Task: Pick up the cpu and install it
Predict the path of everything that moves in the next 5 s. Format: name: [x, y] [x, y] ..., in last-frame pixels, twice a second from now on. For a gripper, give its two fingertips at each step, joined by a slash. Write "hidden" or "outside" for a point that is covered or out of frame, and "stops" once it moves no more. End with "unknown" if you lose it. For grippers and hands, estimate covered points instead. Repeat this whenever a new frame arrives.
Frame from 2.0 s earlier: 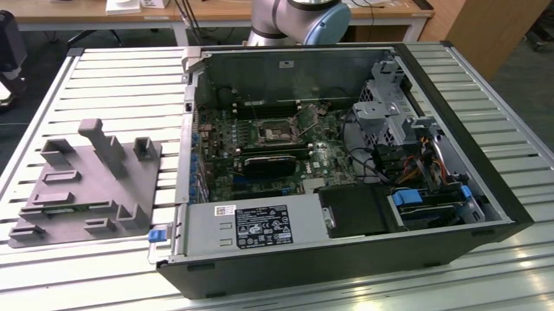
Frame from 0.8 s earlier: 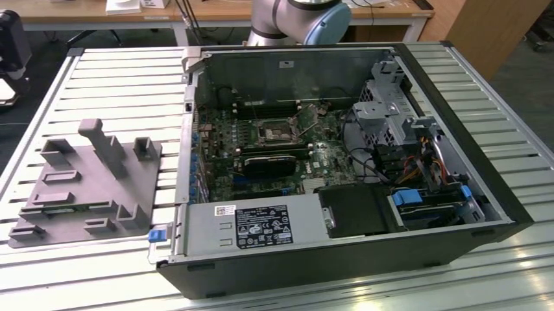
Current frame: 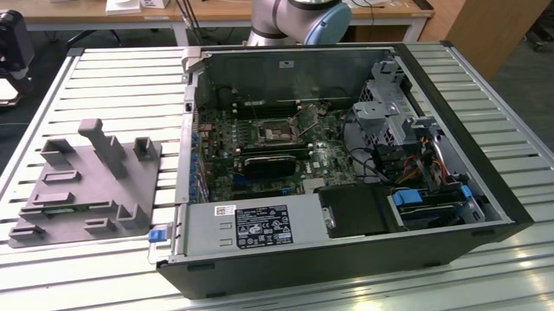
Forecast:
square silver CPU chip: [2, 92] [4, 92] [6, 92] [10, 92] [13, 92] [16, 91] [19, 91] [23, 91] [26, 91] [29, 91] [32, 91]
gripper: [34, 106]/outside [36, 106]/outside [39, 106]/[3, 107] [42, 105]/[5, 106] [46, 105]/[9, 106] [48, 105]/[12, 106] [51, 105]/[15, 106] [55, 104]/[18, 106] [57, 104]/[21, 105] [61, 104]/[25, 105] [65, 104]/[29, 105]

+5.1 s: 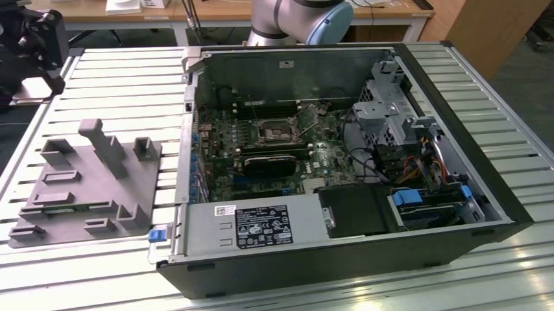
square silver CPU chip: [33, 91] [37, 90] [41, 90] [44, 90] [46, 90] [49, 90] [52, 89] [56, 89] [61, 89] [67, 88] [77, 88]
gripper: [66, 104]/[30, 105] [69, 104]/[33, 105] [71, 103]/[36, 104] [74, 103]/[38, 104] [77, 103]/[41, 104] [79, 103]/[44, 104] [82, 103]/[46, 104] [84, 102]/[49, 103] [89, 102]/[54, 103] [96, 102]/[61, 103] [104, 101]/[69, 102]

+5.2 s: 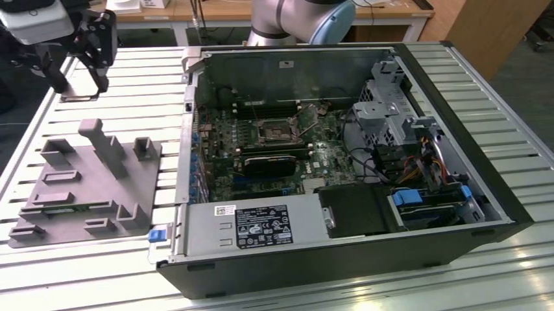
square silver CPU chip: [80, 87] [91, 87] [105, 86] [122, 85] [139, 84] [156, 83] [171, 83] [182, 82] [192, 82] [204, 81] [219, 82]
gripper: [109, 101]/[74, 102] [120, 100]/[86, 101] [130, 100]/[96, 101] [145, 97]/[112, 98] [162, 96]/[130, 97] [179, 95]/[147, 95] [193, 93]/[163, 94] [202, 92]/[172, 93] [211, 92]/[180, 93] [222, 92]/[192, 93] [237, 92]/[208, 92]

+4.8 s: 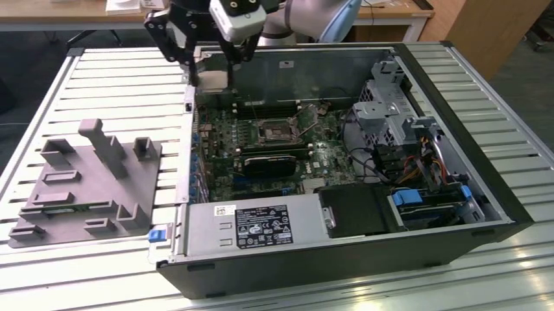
square silver CPU chip: [213, 81] [228, 82] [243, 81] [257, 80] [265, 76] [274, 73] [281, 71] [286, 70] stops
gripper: [231, 92]/[201, 93] [246, 92]/[217, 92] [260, 91]/[232, 92] [272, 89]/[244, 89] [278, 84]/[251, 84] [287, 80]/[260, 81] [294, 79]/[268, 79] [299, 78]/[273, 78] stops

